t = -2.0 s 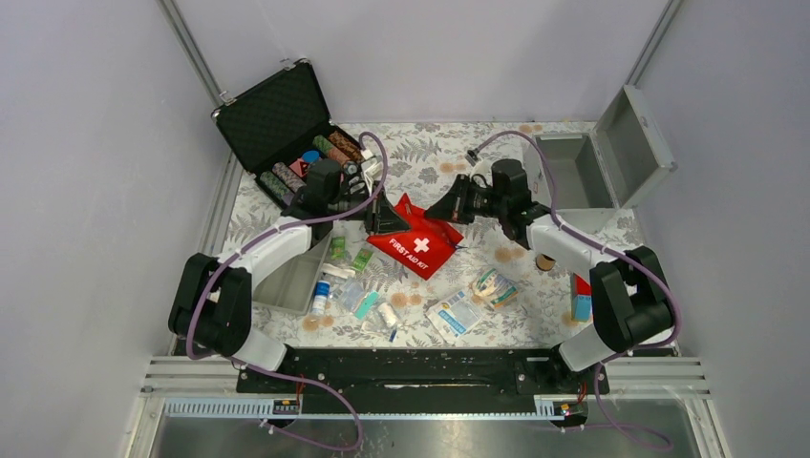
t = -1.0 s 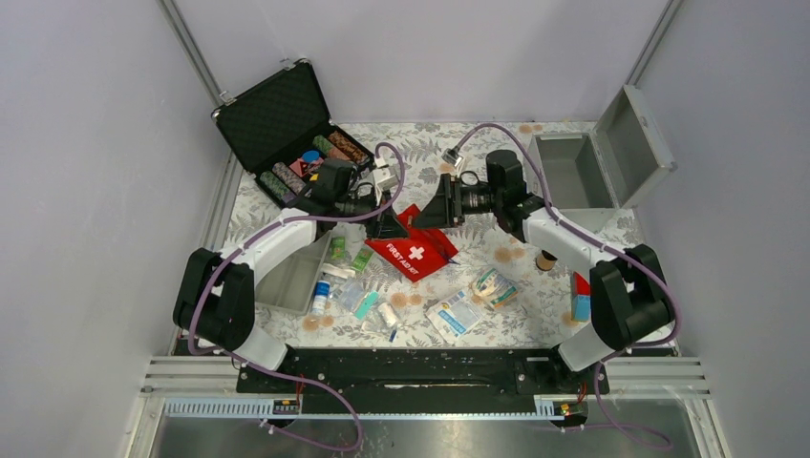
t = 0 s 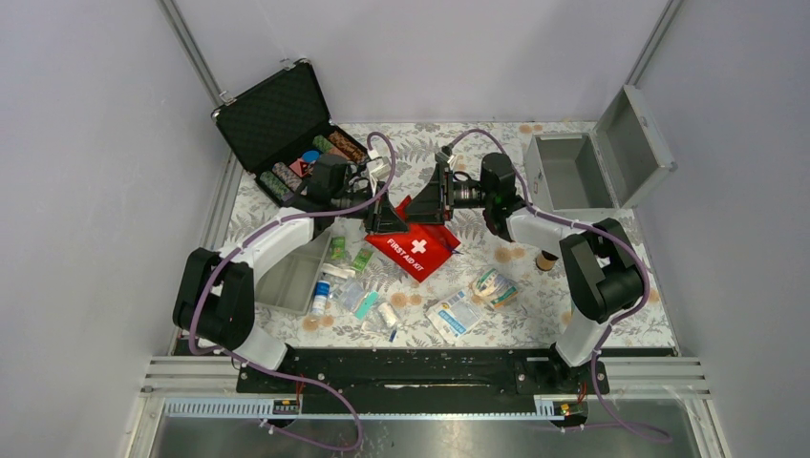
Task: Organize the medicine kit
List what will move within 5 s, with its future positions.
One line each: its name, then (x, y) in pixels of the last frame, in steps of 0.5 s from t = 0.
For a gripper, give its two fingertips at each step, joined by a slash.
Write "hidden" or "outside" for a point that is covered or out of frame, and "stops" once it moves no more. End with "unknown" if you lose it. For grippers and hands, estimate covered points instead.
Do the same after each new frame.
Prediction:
blue tweezers: (444, 243) (445, 248) (445, 253) (436, 256) (428, 258) (437, 256) (447, 246) (457, 233) (451, 228) (451, 228) (451, 220)
robot's left gripper: (411, 228)/(412, 229) (413, 240)/(413, 241) (415, 240)/(415, 240) (404, 235)/(404, 236) (400, 239)/(400, 240) (401, 235)/(401, 236) (411, 222)/(411, 223) (413, 216)/(413, 216) (412, 237)/(412, 237) (414, 226)/(414, 226) (404, 209)/(404, 209)
robot's right gripper: (403, 211)/(405, 219) (402, 218)/(404, 222) (402, 217)/(402, 217) (409, 232)/(409, 232) (428, 223)/(435, 213) (454, 271)/(461, 252) (461, 271)/(464, 264) (463, 262)/(463, 262) (454, 258)/(454, 258) (459, 269)/(466, 258) (461, 249)/(474, 226)

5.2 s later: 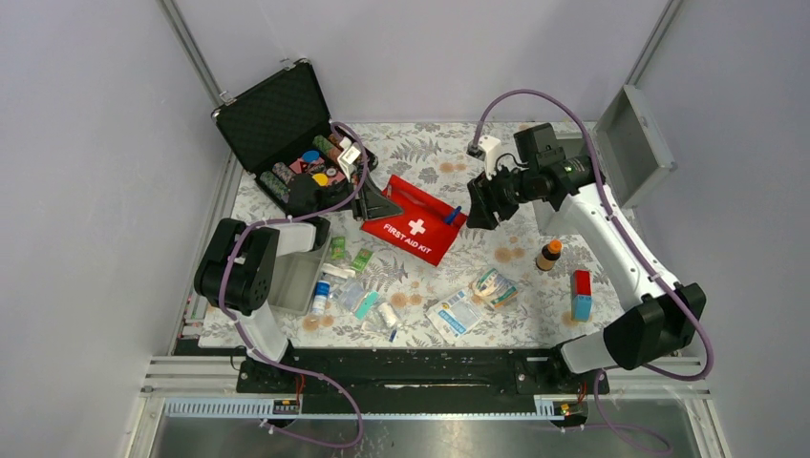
red first aid pouch: (414, 221) (414, 222) (412, 247) (409, 278) (408, 278) (397, 276) (396, 276) (397, 276) (400, 280) (407, 278) (406, 264)
blue tweezers: (452, 216) (452, 218) (441, 230) (428, 245) (438, 269) (429, 266) (425, 265) (420, 275) (421, 279) (425, 279) (426, 273)
robot's left gripper: (404, 208)/(404, 209) (404, 210)/(404, 210) (407, 213)/(407, 215) (409, 227)/(410, 229) (388, 223)/(403, 229) (381, 252)/(401, 254) (380, 257)/(399, 257) (381, 257)/(399, 257) (391, 261)/(399, 261) (404, 262)/(405, 261) (400, 241)/(401, 241)
robot's right gripper: (467, 225)/(479, 212) (450, 221)/(456, 215) (442, 218)/(442, 218) (428, 234)/(428, 234) (436, 261)/(436, 261) (433, 255)/(433, 255) (432, 253)/(432, 253) (428, 266)/(428, 266) (427, 267)/(427, 267) (430, 269)/(430, 269) (432, 262)/(432, 262)

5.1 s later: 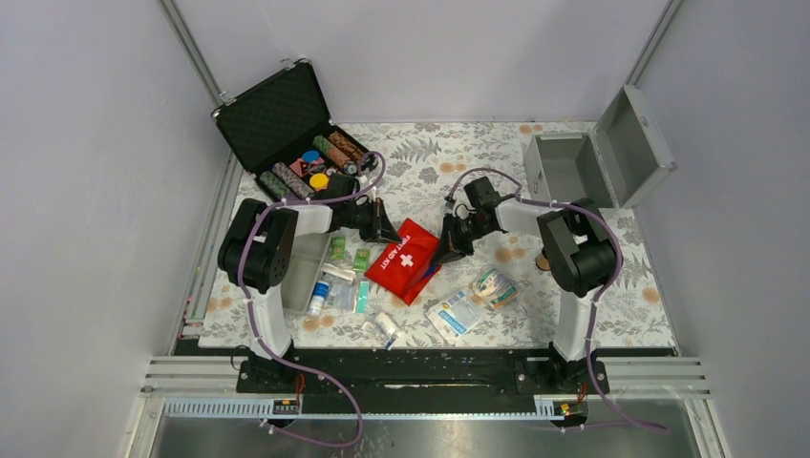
red first aid pouch: (406, 261) (408, 248) (411, 227) (416, 215) (415, 212) (413, 213) (415, 218) (418, 226) (422, 233) (428, 213) (424, 168)
blue tweezers: (427, 272) (426, 255) (428, 232) hidden hidden (430, 228) hidden hidden hidden hidden hidden
robot's left gripper: (401, 240)/(401, 240) (404, 239)/(404, 239) (401, 208)/(401, 208) (403, 197)/(403, 197) (405, 194)/(405, 194) (398, 194)/(398, 194) (406, 199)/(406, 199) (387, 186)/(400, 198) (400, 204)/(404, 234) (426, 194)/(427, 197) (422, 161)/(422, 162)
robot's right gripper: (432, 263)/(432, 263) (428, 257)/(441, 261) (453, 229)/(468, 230) (434, 230)/(441, 229) (425, 213)/(425, 213) (424, 209)/(428, 214) (419, 212)/(421, 213) (430, 229)/(430, 229) (427, 242)/(428, 241) (424, 201)/(424, 201) (413, 178)/(427, 153)

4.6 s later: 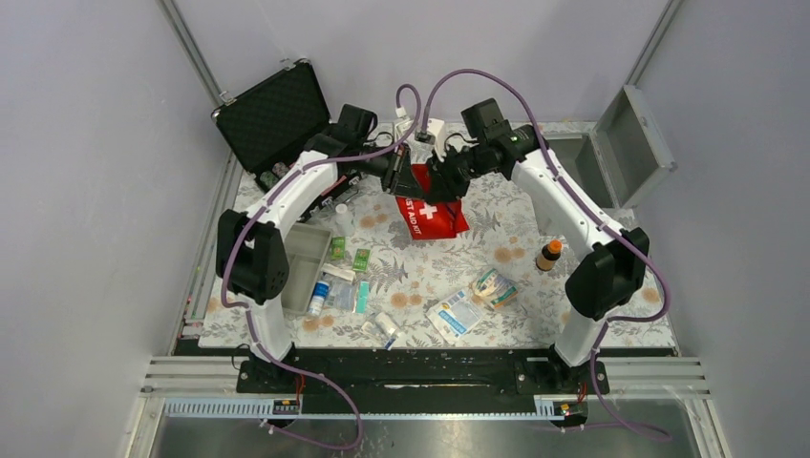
red first aid pouch: (430, 205) (422, 154) (420, 162) (421, 168) (421, 172) (413, 181) (409, 187) (409, 185) stops
robot's left gripper: (428, 195)/(428, 197) (416, 147)/(416, 148) (414, 160)/(414, 161) (416, 161)/(416, 162) (415, 163)/(415, 164) (408, 150)/(410, 165) (395, 180)/(395, 189) (396, 186)/(396, 187) (398, 180)/(399, 180) (404, 182)/(405, 183) (403, 185)/(404, 186)
robot's right gripper: (426, 203)/(427, 199) (416, 156)/(431, 134) (433, 145)/(438, 140) (431, 159)/(434, 155) (422, 171)/(423, 168) (415, 176)/(416, 175) (414, 181)/(414, 179) (410, 171)/(416, 160) (416, 167)/(420, 162) (394, 167)/(403, 166) (387, 157)/(396, 157)

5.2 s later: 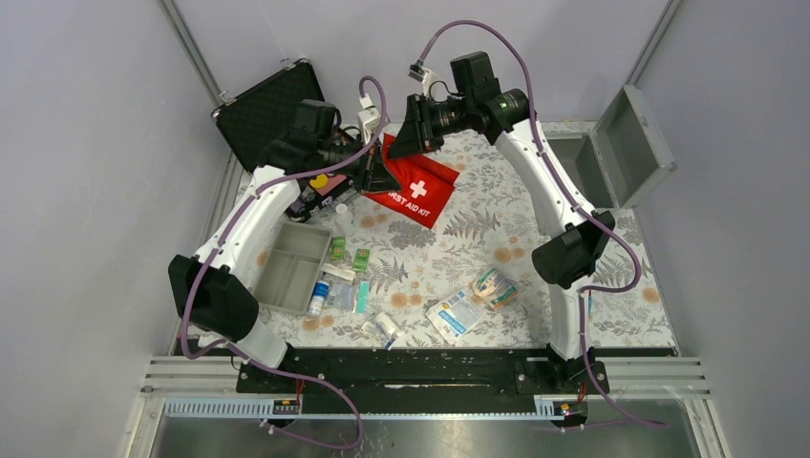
red first aid pouch: (413, 183) (413, 186) (410, 195) (411, 201) (399, 193) (394, 193) (401, 202) (433, 197) (488, 180) (543, 163) (560, 168)
robot's left gripper: (403, 186)/(403, 187) (402, 189)/(403, 190) (401, 185)/(403, 189) (403, 182)/(403, 183) (396, 176)/(396, 177) (387, 172)/(387, 173) (398, 185)/(398, 186) (387, 175)/(403, 188) (383, 179)/(403, 185) (379, 177)/(400, 186) (376, 180)/(398, 189)
robot's right gripper: (387, 156)/(390, 156) (387, 157)/(387, 157) (400, 179)/(400, 179) (406, 183)/(406, 183) (426, 194)/(426, 194) (445, 202)/(453, 197) (421, 200)/(426, 182) (455, 197)/(455, 197) (560, 144)/(560, 144) (571, 134)/(571, 134) (560, 176)/(560, 176)

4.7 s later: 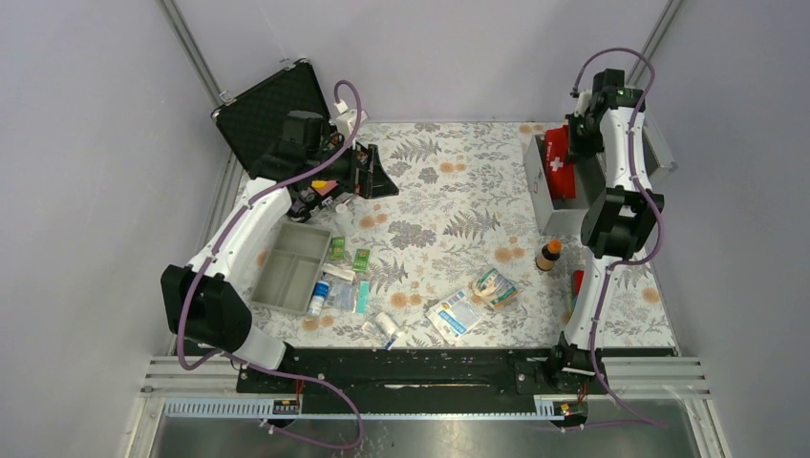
red first aid pouch: (559, 162) (561, 174) (563, 186) stops
brown bottle with orange cap: (548, 256) (548, 256) (548, 256) (548, 256) (548, 256) (549, 256) (551, 257) (554, 214) (563, 195) (574, 200) (588, 205)
robot's left gripper: (377, 180)/(398, 189) (376, 180)/(398, 189) (374, 180)/(396, 190) (361, 173)/(389, 180) (363, 171)/(391, 177) (364, 172)/(391, 179) (367, 171)/(393, 177) (368, 175)/(394, 181) (369, 176)/(395, 181) (368, 176)/(394, 183) (361, 175)/(389, 184)
robot's right gripper: (567, 162)/(567, 162) (560, 184)/(560, 184) (548, 172)/(567, 173) (575, 155)/(607, 154) (545, 257)/(569, 259) (548, 240)/(561, 242) (553, 246)/(563, 247) (553, 215)/(564, 217) (568, 177)/(578, 176) (561, 195)/(570, 195) (583, 211)/(600, 211)

